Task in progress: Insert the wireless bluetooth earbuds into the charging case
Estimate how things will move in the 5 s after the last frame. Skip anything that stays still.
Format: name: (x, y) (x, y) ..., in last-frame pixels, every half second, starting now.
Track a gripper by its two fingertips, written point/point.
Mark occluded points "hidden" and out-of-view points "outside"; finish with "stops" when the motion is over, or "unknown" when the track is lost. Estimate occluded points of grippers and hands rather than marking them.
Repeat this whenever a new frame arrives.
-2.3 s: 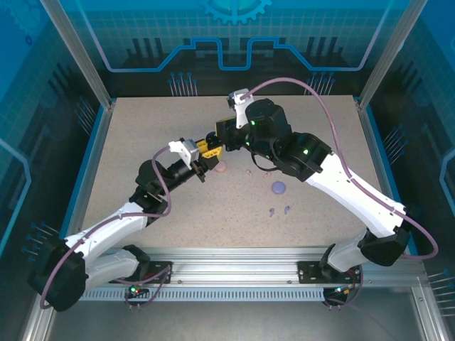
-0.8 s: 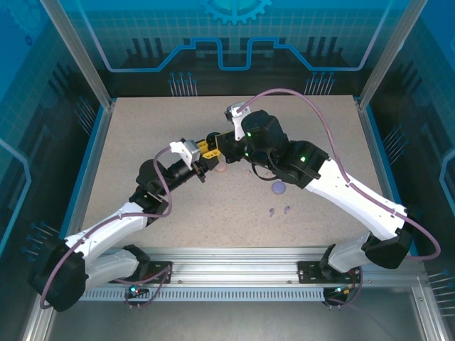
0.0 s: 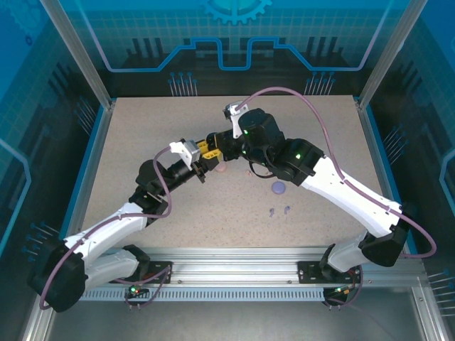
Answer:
black charging case: (214, 141) (214, 141) (215, 141) (218, 142) (223, 146) (223, 146) (206, 161) (188, 172) stops
robot's left gripper: (217, 143)/(221, 148) (217, 143)/(221, 148) (217, 143)/(221, 148) (220, 145)/(223, 150) (223, 144)/(226, 149) (224, 145)/(228, 148) (200, 163)/(204, 162) (190, 176)/(193, 174) (177, 177)/(189, 166) (155, 162)/(174, 149) (155, 152)/(174, 140)
robot's right gripper: (219, 136)/(222, 135) (217, 138)/(220, 137) (214, 128)/(231, 124) (217, 94)/(226, 93) (216, 130)/(218, 130) (244, 126)/(256, 127) (269, 161)/(284, 165) (272, 165)/(288, 170) (272, 165)/(290, 170) (277, 160)/(299, 166) (280, 164)/(300, 170)

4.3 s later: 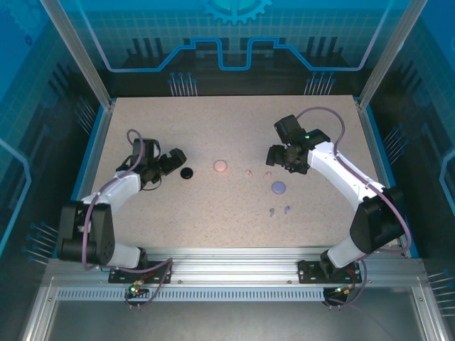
purple charging case: (279, 188) (279, 188) (279, 188) (279, 188) (279, 188) (278, 187) (269, 182) (246, 163) (232, 156) (226, 153) (225, 154)
robot's left gripper: (164, 171)/(182, 159) (153, 153)/(172, 141) (164, 146)/(183, 136) (178, 149)/(198, 142) (184, 151)/(205, 145) (186, 149)/(206, 144) (190, 152)/(208, 148) (202, 160)/(216, 157) (214, 160)/(222, 158) (217, 161)/(223, 160) (219, 160)/(224, 159)
robot's right gripper: (273, 161)/(295, 167) (283, 159)/(304, 165) (272, 177)/(292, 184) (269, 183)/(287, 189) (272, 185)/(285, 191) (274, 186)/(284, 190) (266, 179)/(276, 183) (242, 155)/(250, 163) (230, 151)/(237, 160) (222, 150)/(229, 159) (221, 150)/(228, 159)

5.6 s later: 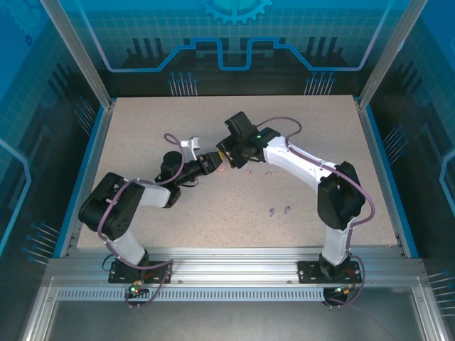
purple charging case: (224, 155) (225, 154) (225, 154) (226, 153) (227, 156) (229, 158) (230, 160) (230, 160) (229, 159) (231, 156) (238, 154)
robot's left gripper: (220, 156)/(224, 155) (222, 154)/(224, 154) (222, 155)/(224, 154) (224, 153)/(226, 154) (228, 160)/(230, 160) (228, 160)/(230, 160) (229, 159)/(230, 160) (229, 159)/(230, 160) (229, 159)/(230, 160) (229, 158)/(230, 159) (213, 150)/(228, 150)
robot's right gripper: (221, 150)/(227, 160) (221, 150)/(227, 159) (222, 143)/(233, 159) (247, 146)/(262, 152) (235, 156)/(247, 154) (235, 158)/(245, 157) (244, 160)/(253, 160) (238, 162)/(244, 161) (235, 161)/(238, 161) (235, 159)/(235, 159) (245, 155)/(245, 155)

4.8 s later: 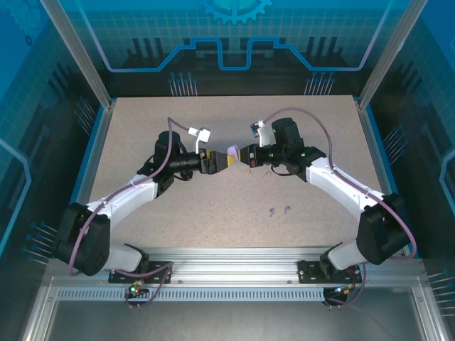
purple charging case: (233, 153) (245, 154) (248, 148) (242, 141) (235, 147) (227, 151) (227, 151) (227, 151) (226, 151) (222, 148) (218, 138)
robot's left gripper: (224, 157)/(233, 159) (201, 147)/(219, 145) (199, 148)/(218, 147) (217, 148)/(229, 155) (223, 148)/(230, 154) (225, 151)/(229, 154) (226, 152)/(228, 154) (226, 152)/(228, 153) (226, 155)/(227, 156) (218, 149)/(220, 150) (212, 128)/(215, 130)
robot's right gripper: (238, 155)/(238, 155) (251, 156)/(251, 156) (255, 149)/(255, 149) (249, 140)/(249, 140) (241, 145)/(242, 144) (233, 148)/(234, 147) (233, 147)/(233, 147) (234, 147)/(234, 147) (235, 141)/(241, 135) (258, 149)/(271, 147) (264, 191)/(278, 190)

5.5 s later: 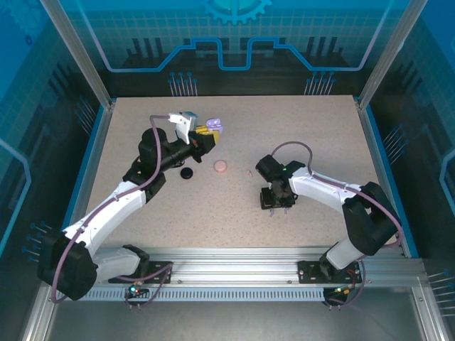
purple charging case: (214, 127) (218, 130) (219, 130) (221, 132) (222, 134) (223, 137) (224, 139) (236, 137) (241, 135) stops
purple earbud: (272, 212) (272, 212) (272, 212) (271, 212) (271, 207) hidden hidden hidden (247, 123) (245, 125) (243, 128)
robot's left gripper: (213, 130)/(217, 132) (217, 133)/(220, 135) (219, 134)/(222, 136) (220, 135)/(223, 137) (221, 136)/(224, 138) (220, 142)/(224, 144) (223, 141)/(226, 144) (235, 140)/(237, 144) (242, 137)/(244, 141) stops
robot's right gripper: (267, 205)/(279, 205) (266, 209)/(275, 209) (267, 210)/(274, 209) (267, 210)/(272, 209) (270, 208)/(272, 208) (264, 181)/(266, 181) (254, 132)/(257, 132) (250, 114)/(252, 114) (249, 120)/(251, 119) (246, 126)/(248, 124) (245, 126)/(247, 125)

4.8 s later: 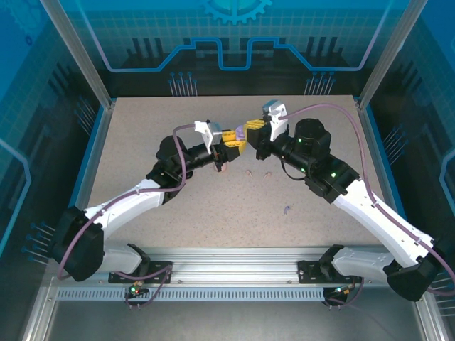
robot's right gripper: (246, 126)/(248, 125) (244, 126)/(245, 126) (244, 130)/(245, 130) (243, 132)/(246, 130) (231, 132)/(248, 122) (244, 114)/(261, 109) (260, 133)/(260, 133) (250, 138)/(251, 138) (246, 137)/(246, 137) (242, 133)/(242, 133) (278, 149)/(295, 151)

